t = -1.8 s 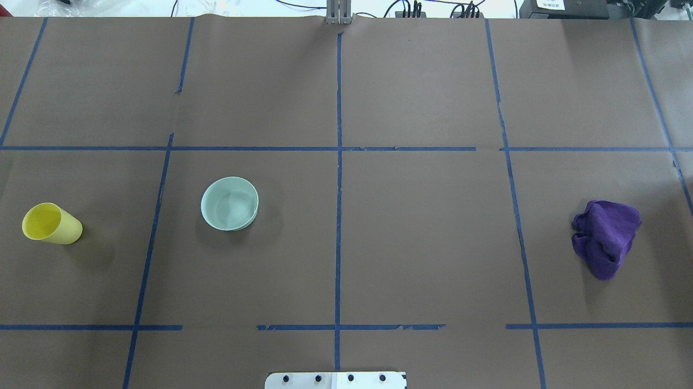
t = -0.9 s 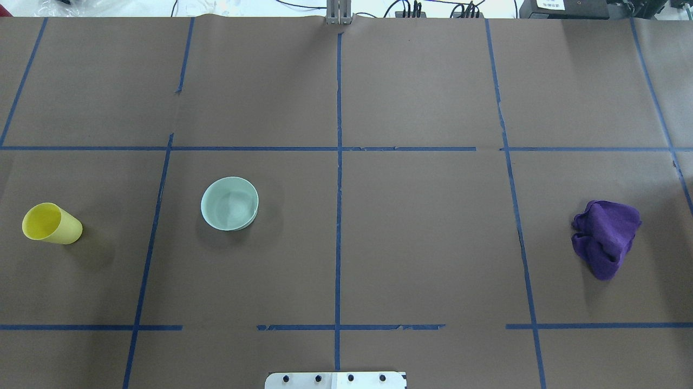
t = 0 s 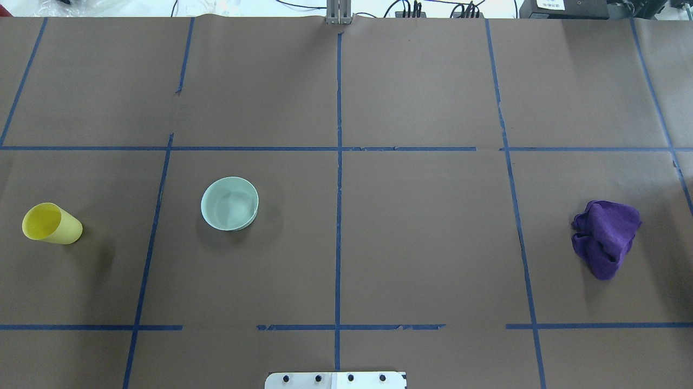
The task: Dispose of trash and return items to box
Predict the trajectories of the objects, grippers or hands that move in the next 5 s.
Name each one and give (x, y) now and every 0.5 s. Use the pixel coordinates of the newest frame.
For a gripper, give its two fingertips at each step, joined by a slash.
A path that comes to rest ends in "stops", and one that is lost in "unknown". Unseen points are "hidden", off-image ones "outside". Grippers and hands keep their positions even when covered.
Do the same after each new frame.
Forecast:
yellow cup: (52, 224) (52, 224) (52, 224) (52, 224) (51, 223) (48, 220) (11, 210) hidden hidden hidden hidden

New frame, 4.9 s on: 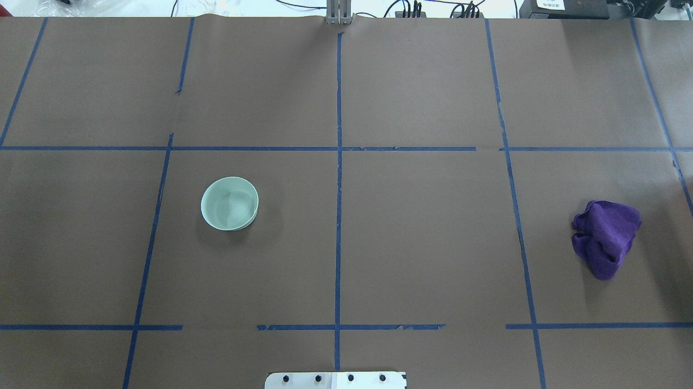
purple cloth: (605, 237) (605, 237) (605, 237) (605, 237) (605, 237) (605, 237) (605, 237) (605, 237) (605, 238) (655, 214) hidden
right gripper: outside outside outside outside outside outside outside (588, 232)/(592, 242) (606, 242)/(609, 250) outside outside

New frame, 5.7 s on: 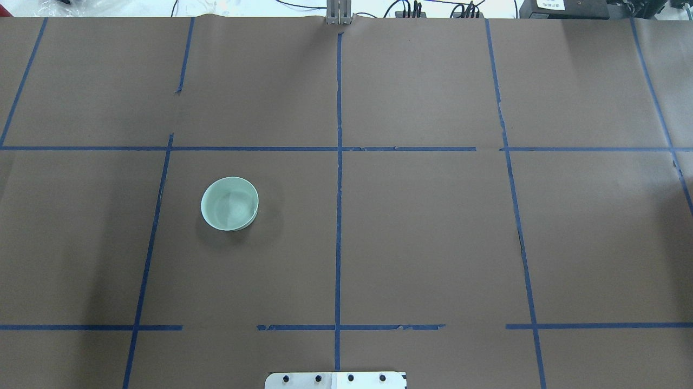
pale green bowl: (230, 204) (230, 204) (230, 204) (230, 204) (230, 204) (224, 198) (209, 182) (201, 174) hidden hidden hidden
left gripper: outside outside outside outside outside (212, 199)/(202, 205) (190, 179)/(182, 185) (179, 169)/(172, 175) outside outside outside

